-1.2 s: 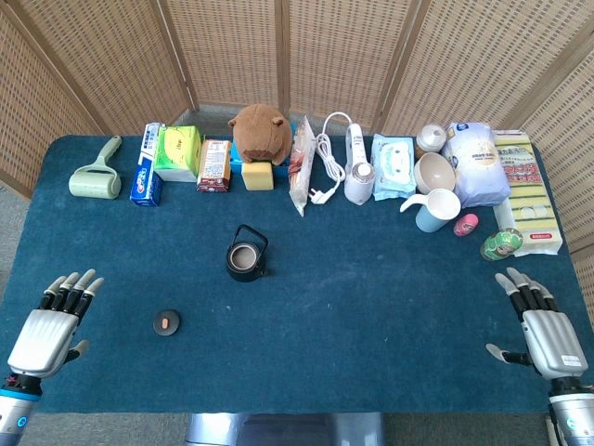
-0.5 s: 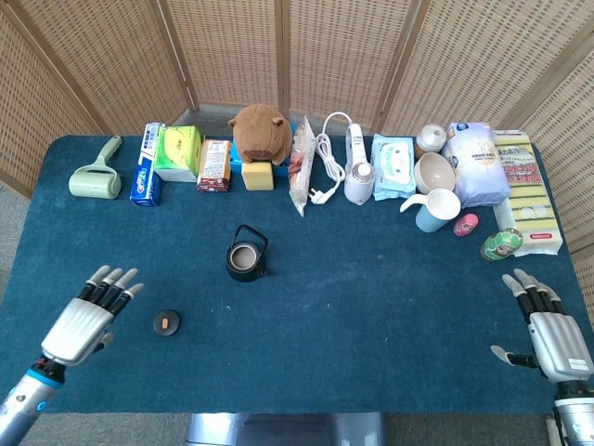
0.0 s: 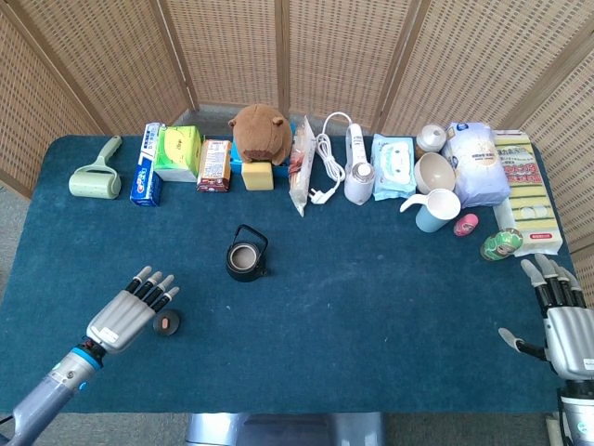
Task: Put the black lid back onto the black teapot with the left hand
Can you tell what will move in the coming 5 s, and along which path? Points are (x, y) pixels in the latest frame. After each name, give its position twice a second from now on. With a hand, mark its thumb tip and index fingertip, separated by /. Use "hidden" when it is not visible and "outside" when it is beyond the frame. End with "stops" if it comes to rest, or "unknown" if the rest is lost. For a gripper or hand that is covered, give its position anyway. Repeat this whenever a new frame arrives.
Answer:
left robot hand: (151, 323)/(177, 289) (172, 327)/(192, 296) (172, 324)/(192, 304) (169, 325)/(184, 312) (167, 325)/(181, 315) (167, 325)/(181, 316) (167, 325)/(180, 316) (169, 316)/(182, 307) (184, 290)/(198, 281) (216, 265)/(230, 256) (236, 257)/(249, 248)
right robot hand: (500, 330)/(523, 261) (503, 330)/(528, 261) (507, 330)/(534, 260) (506, 330)/(533, 261) (506, 331)/(533, 262) (506, 332)/(533, 262) (507, 333)/(535, 262) (505, 333)/(531, 263) (503, 334)/(529, 264) (505, 334)/(530, 263) (507, 333)/(534, 262)

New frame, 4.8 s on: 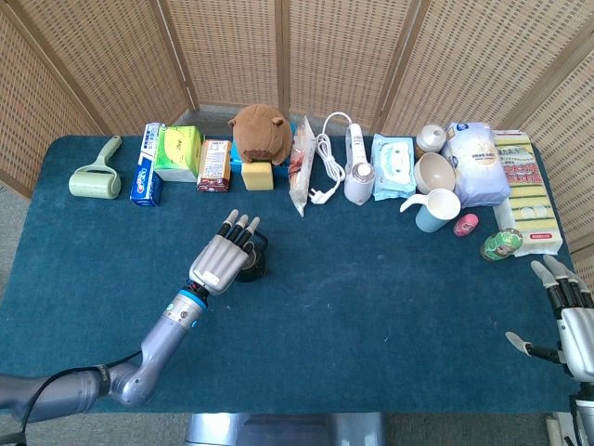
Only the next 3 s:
left robot hand: (234, 257)/(247, 248) (240, 257)/(252, 247) (241, 257)/(252, 247) (241, 258)/(253, 246) (241, 258)/(253, 244) (230, 254)/(245, 232) (202, 244)/(222, 210)

